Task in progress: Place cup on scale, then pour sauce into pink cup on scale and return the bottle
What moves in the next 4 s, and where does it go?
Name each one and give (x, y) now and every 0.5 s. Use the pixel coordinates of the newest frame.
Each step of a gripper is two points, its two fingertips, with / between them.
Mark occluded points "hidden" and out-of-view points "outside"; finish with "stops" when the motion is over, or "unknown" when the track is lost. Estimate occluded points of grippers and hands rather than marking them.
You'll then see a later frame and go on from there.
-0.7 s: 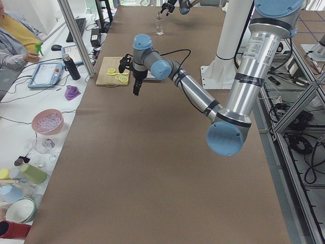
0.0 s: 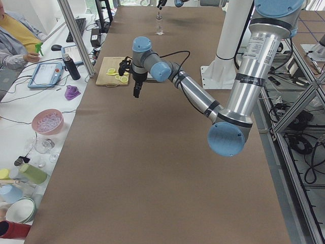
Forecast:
robot's left gripper: (137, 97)/(141, 86) (137, 99)/(141, 87) (139, 103)/(141, 91) (140, 107)/(142, 95) (142, 111)/(144, 99) (141, 119)/(142, 106) (129, 144)/(135, 129) (132, 166)/(140, 149) (134, 168)/(141, 151)
robot's right gripper: (161, 10)/(159, 8) (156, 9)/(157, 7) (152, 8)/(155, 6) (157, 5)/outside (164, 0)/outside (165, 1)/outside (165, 1)/outside outside outside

